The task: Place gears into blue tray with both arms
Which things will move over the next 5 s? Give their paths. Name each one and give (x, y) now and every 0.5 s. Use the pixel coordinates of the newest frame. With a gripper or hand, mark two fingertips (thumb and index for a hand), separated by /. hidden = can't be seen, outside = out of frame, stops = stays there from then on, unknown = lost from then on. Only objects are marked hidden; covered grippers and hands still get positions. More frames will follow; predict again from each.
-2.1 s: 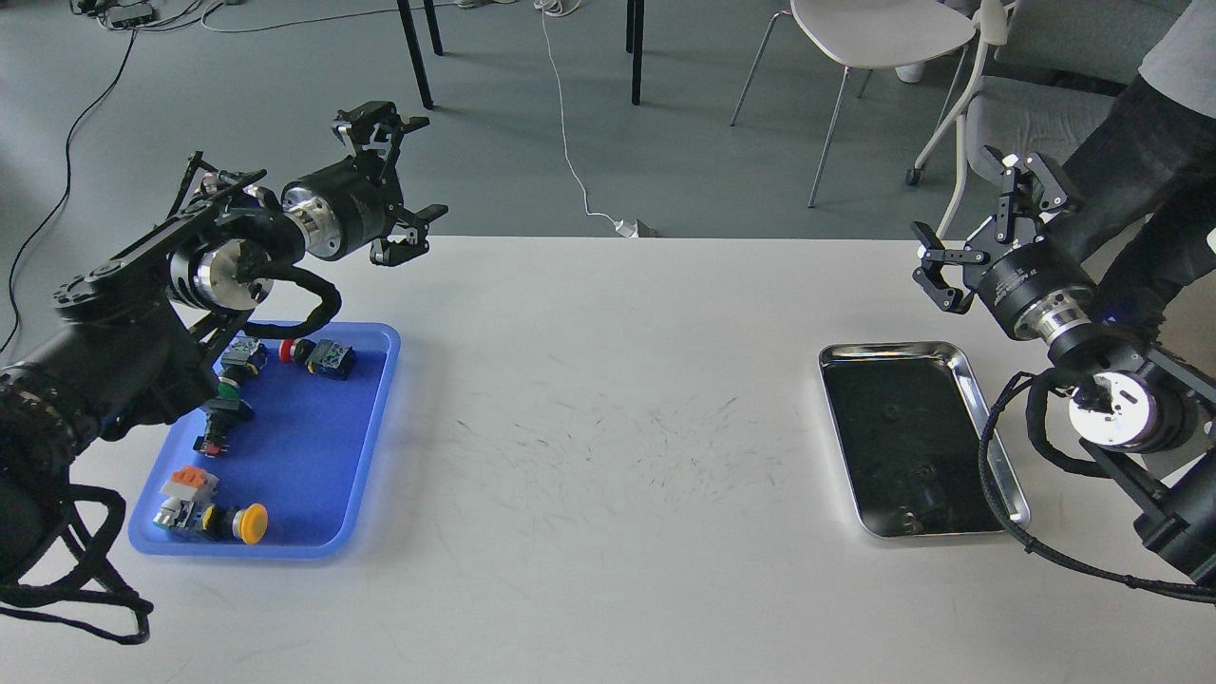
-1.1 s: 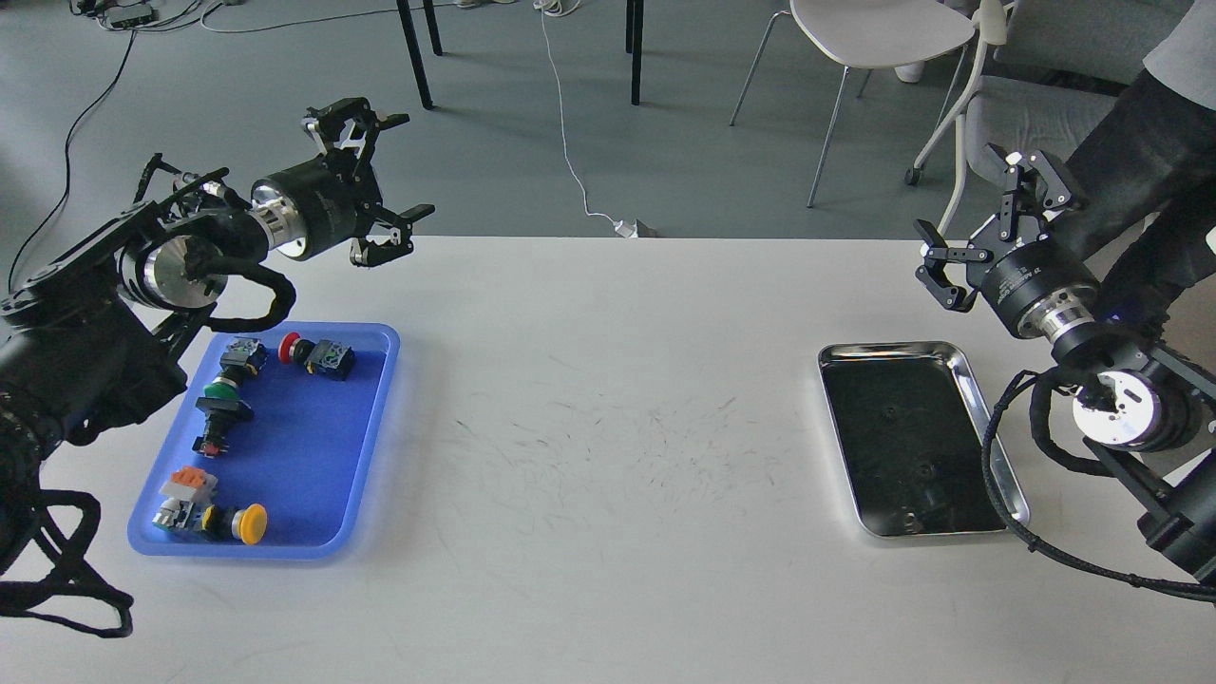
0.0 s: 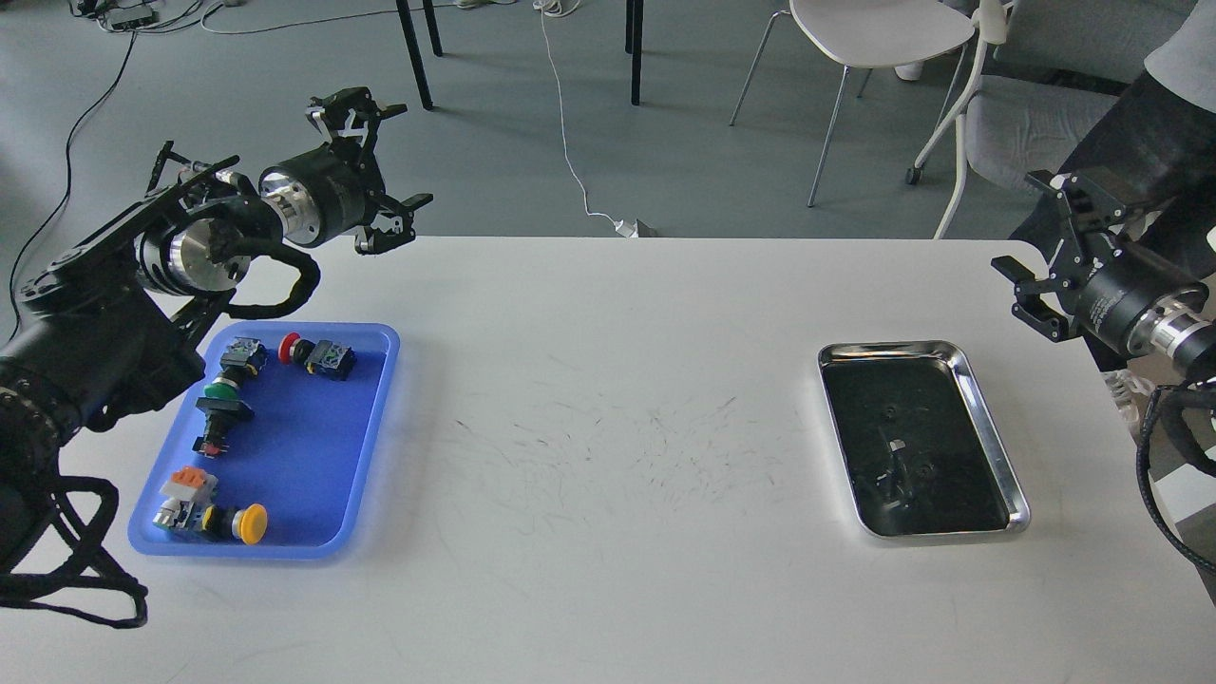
robot's left gripper: (396, 114)/(423, 194) (390, 101)/(419, 183) (379, 99)/(408, 181) (380, 96)/(410, 178) (379, 93)/(409, 175) (378, 93)/(409, 175) (377, 90)/(408, 173) (375, 90)/(407, 173) (356, 77)/(391, 160) (350, 74)/(386, 157) (347, 69)/(385, 152)
robot's right gripper: (1031, 174)/(996, 252) (1103, 116)/(1065, 204) (1120, 109)/(1081, 193) (1047, 199)/(1075, 250) (1011, 269)/(1063, 293) (962, 284)/(1007, 301) (953, 354)/(1008, 344) (946, 406)/(999, 375) (935, 445)/(980, 398) (951, 474)/(988, 424) (919, 479)/(952, 430)

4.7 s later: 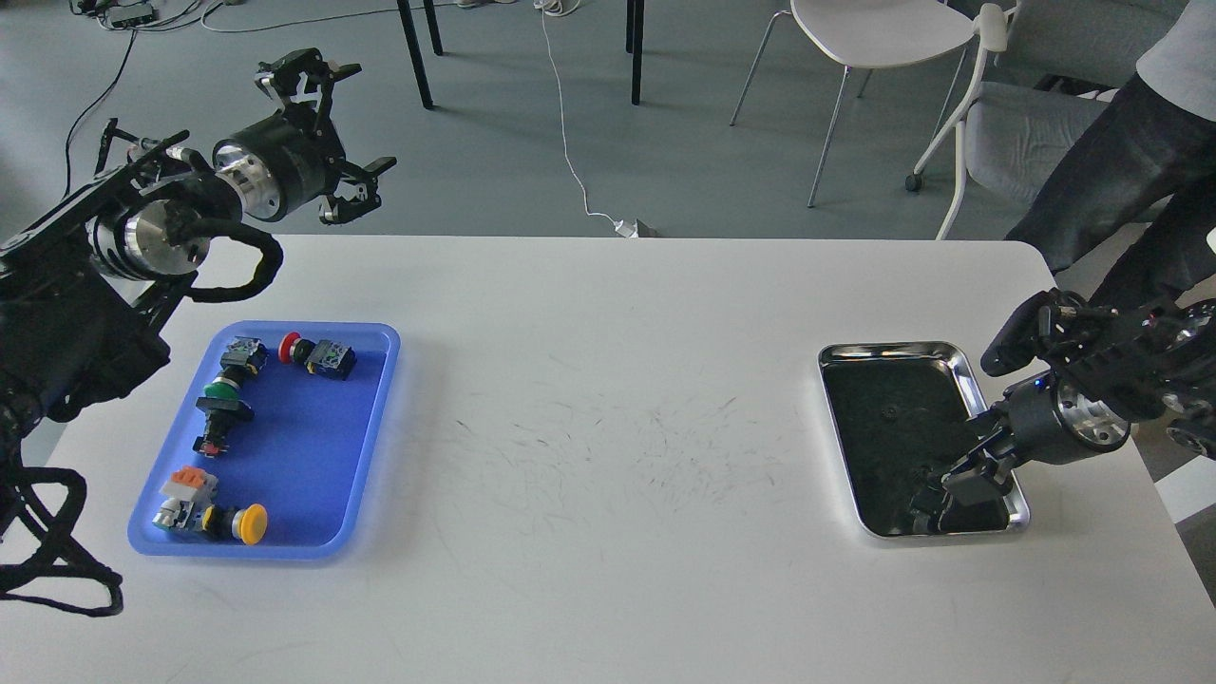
small black gear: (923, 469) (923, 469) (923, 469) (923, 469) (923, 469) (923, 469) (923, 468) (923, 467) (883, 425) (805, 342) (696, 306)
robot's left gripper: (350, 74)/(386, 157) (346, 68)/(383, 151) (340, 66)/(378, 150) (330, 66)/(369, 150) (332, 68)/(370, 152) (329, 70)/(368, 154) (328, 70)/(367, 153) (329, 70)/(367, 154) (325, 71)/(364, 155) (317, 68)/(355, 152) (269, 54)/(311, 140)
robot's right gripper: (941, 482)/(976, 432) (914, 477)/(945, 431) (913, 488)/(941, 446) (896, 492)/(919, 452) (906, 492)/(927, 456) (915, 493)/(932, 463) (917, 489)/(929, 469) (924, 471)/(925, 468) (920, 435)/(921, 434) (832, 330)/(833, 329) (701, 296)/(702, 295)

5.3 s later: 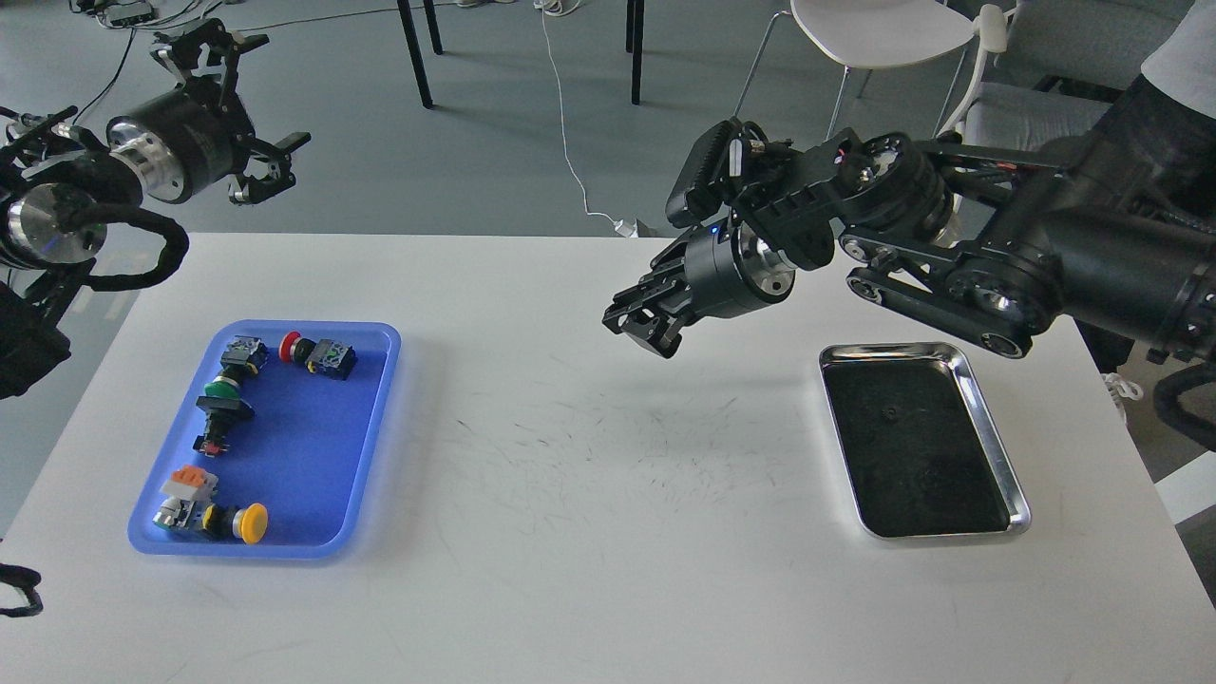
small black gear: (612, 319) (479, 357) (519, 363) (534, 414) (532, 450) stops
robot's left gripper: (256, 46)/(299, 134) (233, 39)/(278, 129) (223, 38)/(268, 128) (210, 23)/(256, 116) (197, 14)/(245, 109) (181, 8)/(231, 104) (180, 7)/(230, 103) (181, 10)/(230, 105) (205, 52)/(228, 145) (210, 30)/(223, 126) (259, 23)/(253, 112)
robot's right gripper: (619, 318)/(619, 317) (486, 363)/(487, 361) (521, 364)/(522, 363) (535, 413)/(535, 413) (534, 453)/(534, 452) (530, 461)/(535, 455) (526, 467)/(543, 449) (525, 468)/(550, 441) (512, 419)/(545, 396) (524, 316)/(565, 314) (652, 161)/(672, 199)

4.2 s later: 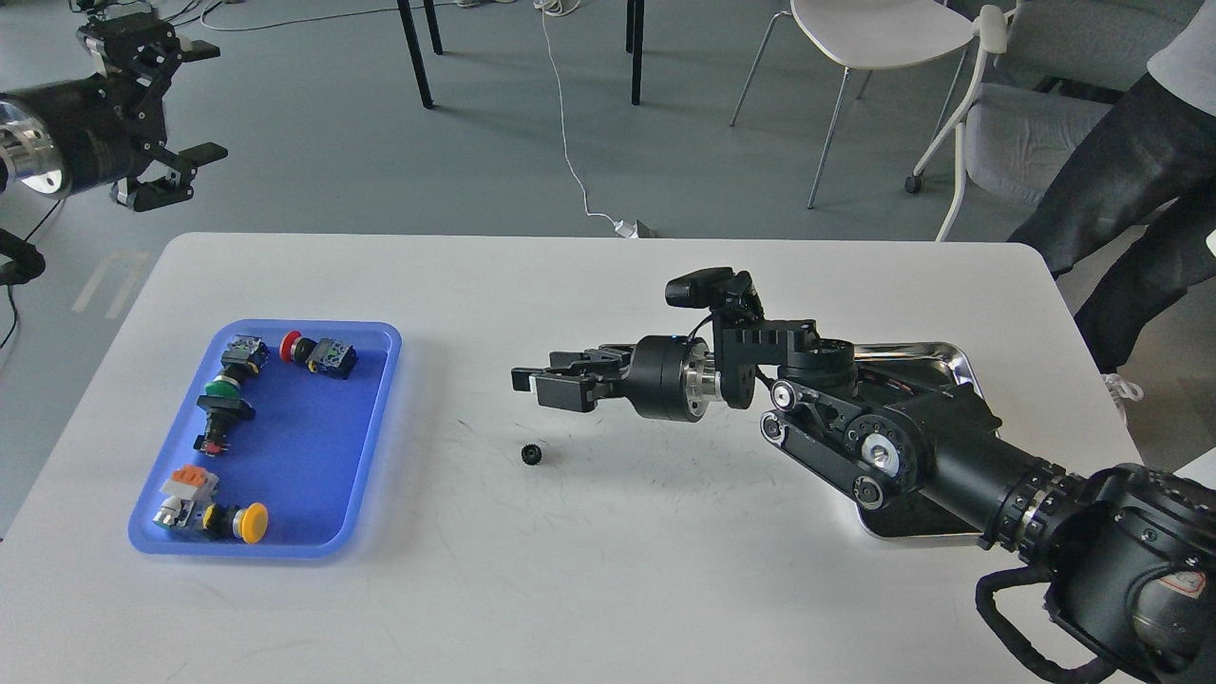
hand on the left: outside outside outside outside outside outside (1208, 108)/(1176, 124) (1173, 76)/(1149, 92) (1180, 74)/(1161, 87) (1181, 138)/(1166, 153) outside
robot's left gripper: (202, 51)/(215, 145) (216, 22)/(225, 117) (326, 57)/(306, 137) (430, 128)/(393, 189) (502, 237)/(442, 249) (489, 337)/(431, 317) (518, 402)/(472, 365) (524, 399)/(485, 348) (532, 397)/(493, 344) (538, 472)/(512, 402) (539, 476)/(514, 407)
robot's right gripper: (514, 379)/(552, 362) (553, 238)/(587, 257) (763, 109)/(768, 159) (884, 104)/(870, 163) (932, 100)/(911, 162) (956, 95)/(933, 158) (953, 99)/(932, 161) (958, 103)/(937, 165) (955, 106)/(935, 168) (955, 109)/(935, 171) (977, 106)/(958, 168)

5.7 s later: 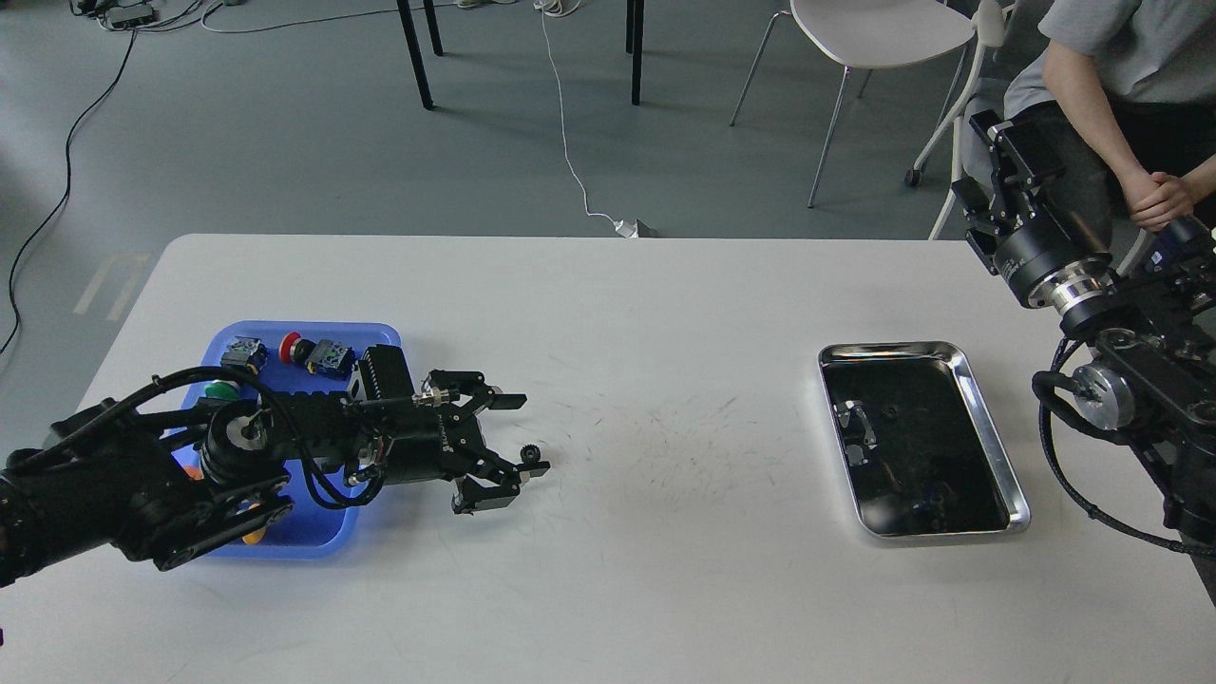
small black gear: (530, 454) (530, 454) (530, 454) (530, 454) (530, 454) (530, 454) (530, 454) (519, 449) (497, 442) (465, 429) (358, 396)
robot's left gripper: (547, 464)/(527, 411) (545, 463)/(524, 412) (541, 482)/(524, 438) (545, 469)/(532, 433) (551, 460)/(539, 431) (556, 458)/(544, 432) (548, 457)/(538, 434) (540, 471)/(531, 451) (534, 463)/(531, 456) (471, 433)/(468, 426) (373, 406)/(369, 398)
robot's right gripper: (977, 116)/(958, 177) (971, 121)/(953, 182) (974, 124)/(955, 184) (972, 125)/(954, 186) (972, 130)/(955, 190) (972, 142)/(955, 201) (974, 143)/(958, 202) stops

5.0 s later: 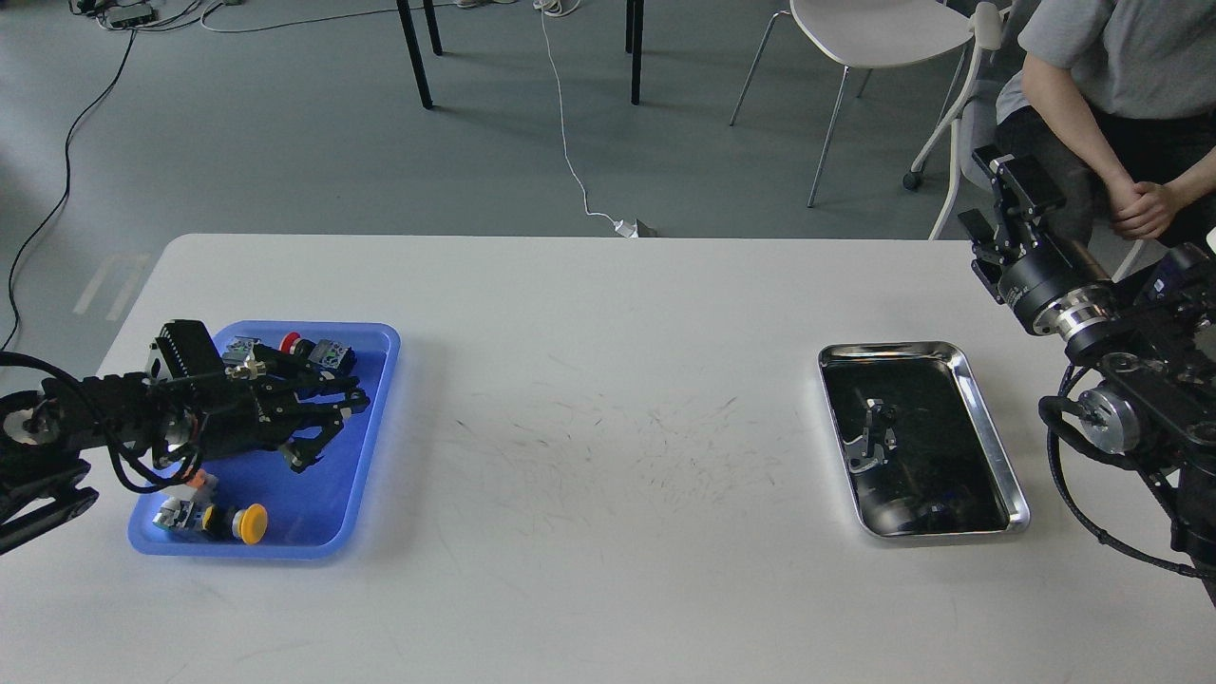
small black gear: (355, 395) (299, 389) (287, 430) (281, 443) (270, 458) stops
robot's left gripper: (370, 404)/(366, 397) (305, 394)/(300, 386) (294, 440)/(289, 432) (293, 451)/(282, 434) (292, 460)/(272, 432) (265, 303)/(220, 282) (185, 137)/(133, 149) (73, 70)/(56, 125) (34, 41)/(38, 107) stops
robot's right gripper: (979, 150)/(963, 209) (980, 150)/(963, 209) (968, 159)/(955, 217) (966, 157)/(953, 215) (960, 159)/(948, 217) (969, 181)/(966, 237) (972, 229)/(994, 277) (979, 294)/(1031, 312) (977, 355)/(1042, 333) (989, 328)/(1055, 293) (934, 349)/(991, 309)

